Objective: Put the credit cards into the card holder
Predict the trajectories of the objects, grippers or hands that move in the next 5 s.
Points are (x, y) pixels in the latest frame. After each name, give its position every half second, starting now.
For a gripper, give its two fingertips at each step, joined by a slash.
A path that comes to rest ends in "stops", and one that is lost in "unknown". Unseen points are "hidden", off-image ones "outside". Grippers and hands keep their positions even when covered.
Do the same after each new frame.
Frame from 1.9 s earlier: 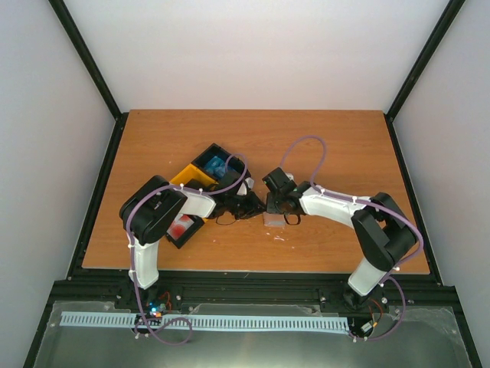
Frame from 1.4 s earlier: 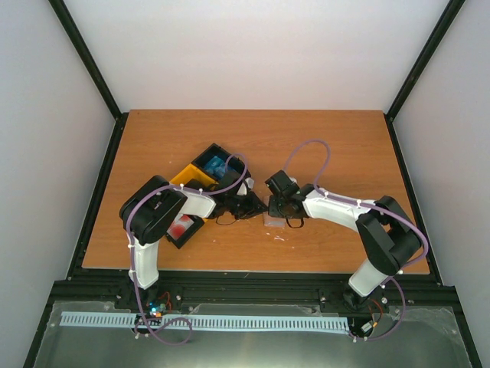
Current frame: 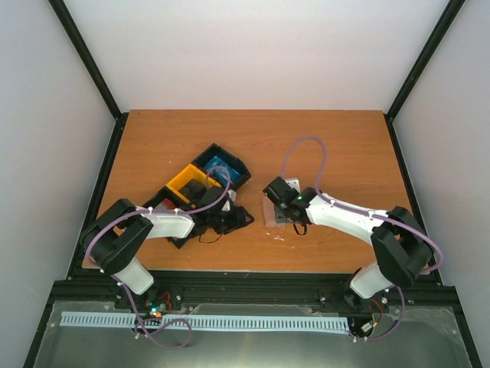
robot's right gripper: (283, 211)/(296, 209) (274, 210)/(286, 208) (275, 209)/(283, 206) (277, 204)/(279, 204) (275, 206)/(281, 205) (277, 207)/(279, 206) (278, 205)/(278, 205) (280, 205)/(283, 204) (284, 207)/(284, 206) (279, 206)/(279, 206) (278, 206)/(278, 206)

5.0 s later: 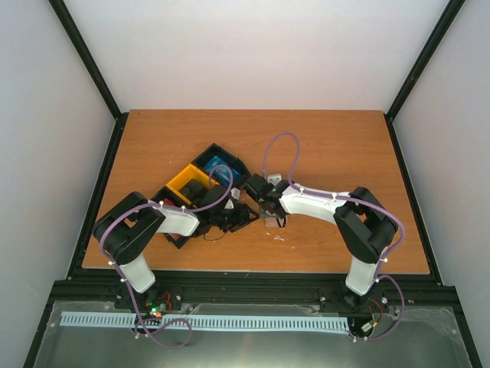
robot's left gripper: (250, 221)/(259, 216) (250, 221)/(259, 216) (250, 221)/(259, 216) (250, 221)/(259, 216) (252, 220)/(261, 214) (261, 214)/(268, 210) stops

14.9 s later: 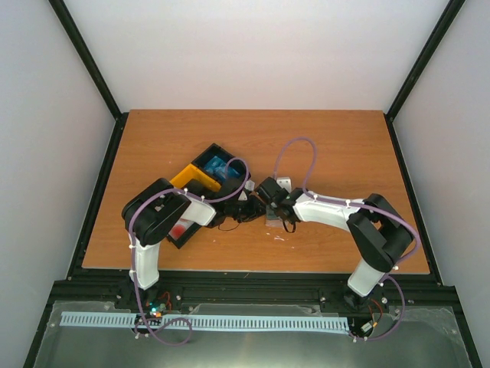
robot's right gripper: (280, 208)/(280, 208) (279, 208)/(279, 208) (276, 207)/(277, 207) (276, 207)/(276, 207) (274, 204)/(280, 204) (285, 204)/(291, 205) (288, 208)/(293, 209) (285, 212)/(291, 214) (284, 210)/(291, 213) (284, 208)/(289, 210) (282, 203)/(287, 206)

